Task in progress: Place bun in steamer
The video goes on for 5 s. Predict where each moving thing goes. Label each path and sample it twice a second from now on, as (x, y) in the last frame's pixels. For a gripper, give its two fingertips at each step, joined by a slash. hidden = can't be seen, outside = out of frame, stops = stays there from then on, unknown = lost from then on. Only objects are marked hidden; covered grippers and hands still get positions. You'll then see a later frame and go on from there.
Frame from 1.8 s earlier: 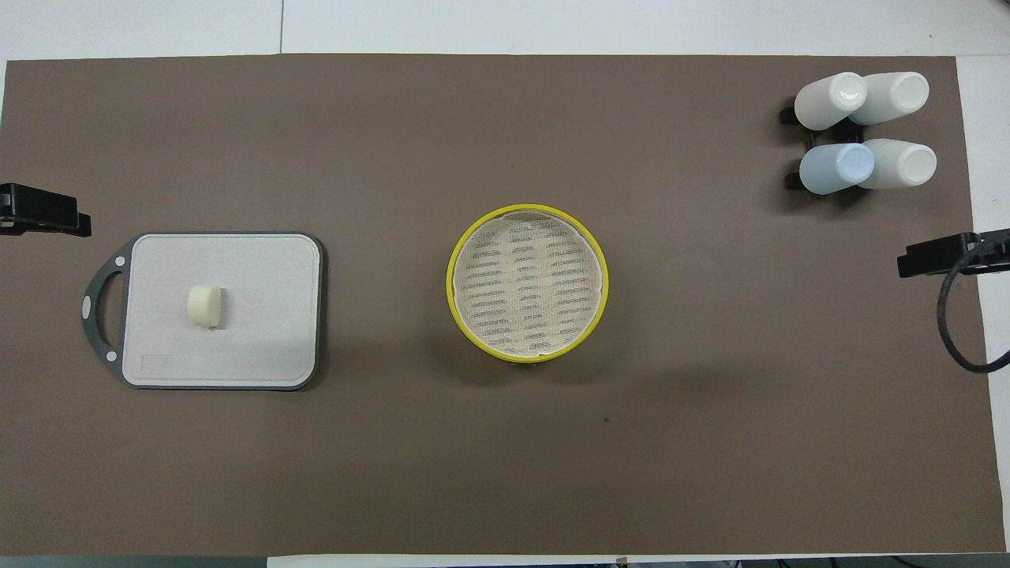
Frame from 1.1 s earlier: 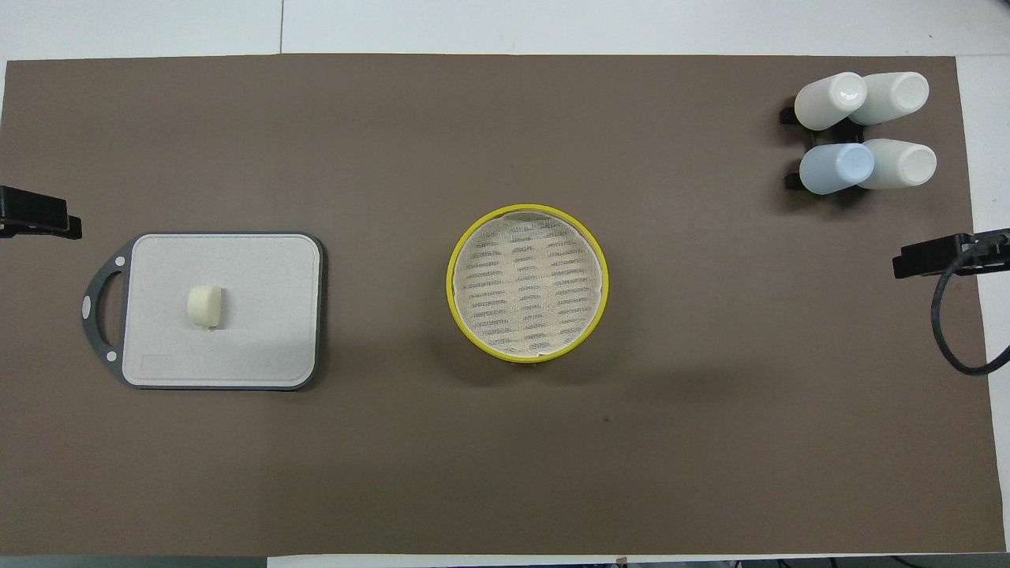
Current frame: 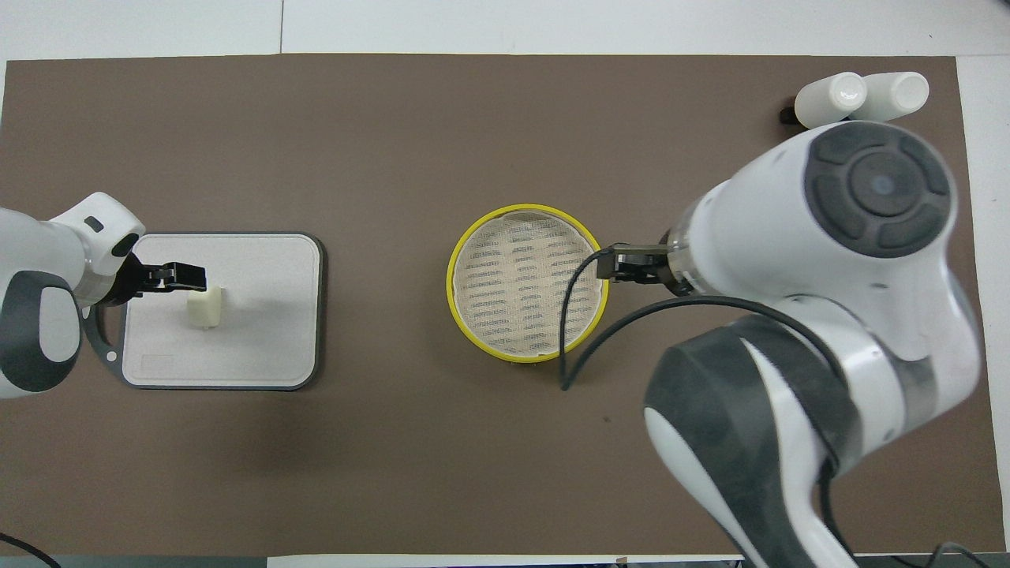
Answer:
small white bun: (205, 306) (205, 306) (205, 306) (204, 304) (197, 296) (188, 280) (196, 277) (206, 273) (279, 272) (349, 278) hidden
yellow-rimmed woven steamer lid: (527, 282) (527, 282) (527, 282) (527, 282) (527, 282) (529, 289) (536, 302) (609, 256) (732, 192) (790, 175) (796, 183)
robot's left gripper: (194, 281)/(134, 288) (230, 295)/(173, 299) (229, 303)/(186, 306) (213, 302)/(200, 303) (191, 280)/(177, 282) (198, 269)/(184, 271) (204, 266)/(189, 268) (215, 262)/(200, 264) (273, 255)/(257, 258) (406, 269)/(390, 274) (520, 273)/(506, 280)
robot's right gripper: (696, 277)/(619, 273) (568, 263)/(496, 255) (488, 271)/(422, 266) (475, 283)/(412, 281) (483, 288)/(424, 285) (466, 295)/(446, 293) (460, 298)/(454, 297) (515, 265)/(508, 265) (663, 195)/(655, 196) (714, 196)/(708, 197) (716, 201)/(709, 203)

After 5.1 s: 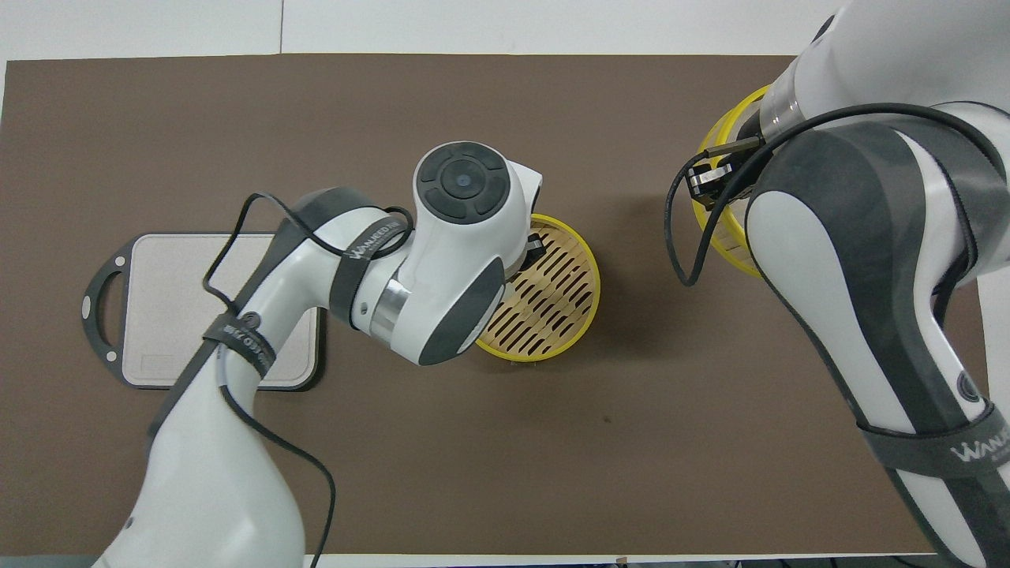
yellow-rimmed woven steamer lid: (797, 185) (797, 195) (795, 202) (794, 205) (794, 205) (789, 199) (751, 220) (716, 238) (580, 266) (541, 271) (537, 272)
robot's left gripper: (527, 276)/(512, 283) (526, 273)/(512, 280) (524, 278)/(507, 285) (526, 281)/(507, 290) (541, 273)/(492, 296) (536, 253)/(484, 281) (411, 191)/(355, 234) (223, 183)/(153, 223) (37, 226)/outside (33, 246)/outside (64, 258)/outside
robot's right gripper: (716, 202)/(709, 204) (715, 215)/(708, 216) (713, 218)/(706, 219) (712, 221)/(705, 222) (712, 219)/(705, 221) (708, 215)/(701, 216) (692, 223)/(685, 223) (591, 252)/(584, 252) (486, 257)/(480, 256) (457, 260)/(451, 259) (458, 261)/(452, 260)

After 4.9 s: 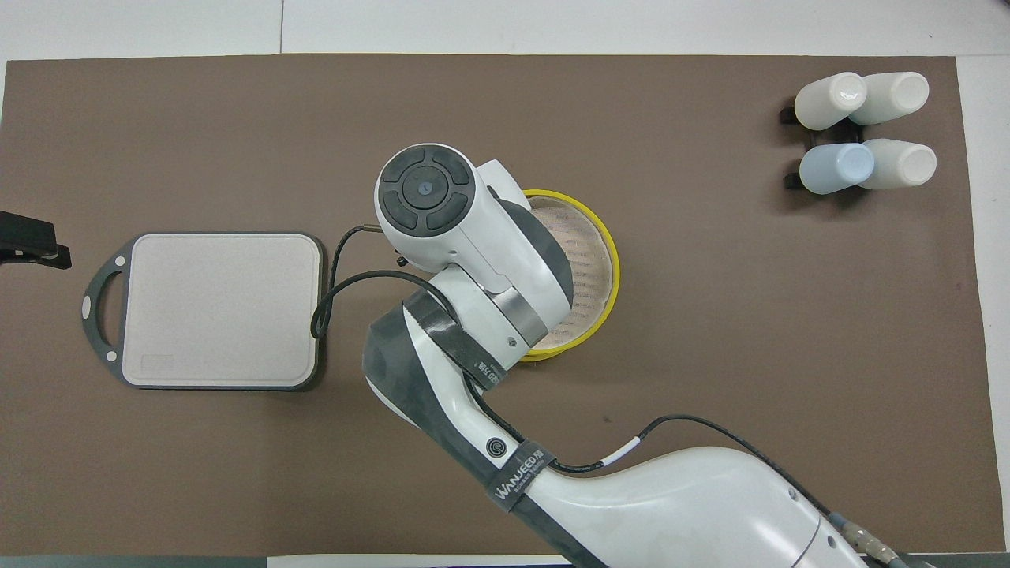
robot's left gripper: (61, 258)/outside (82, 250)/outside (90, 252)/(2, 273) (114, 244)/(26, 262) (124, 248)/(37, 265) (122, 247)/(35, 264) (116, 247)/(29, 265) stops
robot's right gripper: (457, 260)/(452, 259) (460, 265)/(454, 264) (453, 270)/(448, 269) (453, 270)/(447, 269) (473, 273)/(437, 266) (540, 241)/(467, 230) (752, 190)/(671, 197) (885, 216)/(803, 221) (934, 237)/(853, 235) (920, 234)/(840, 232) (931, 223)/(849, 229)

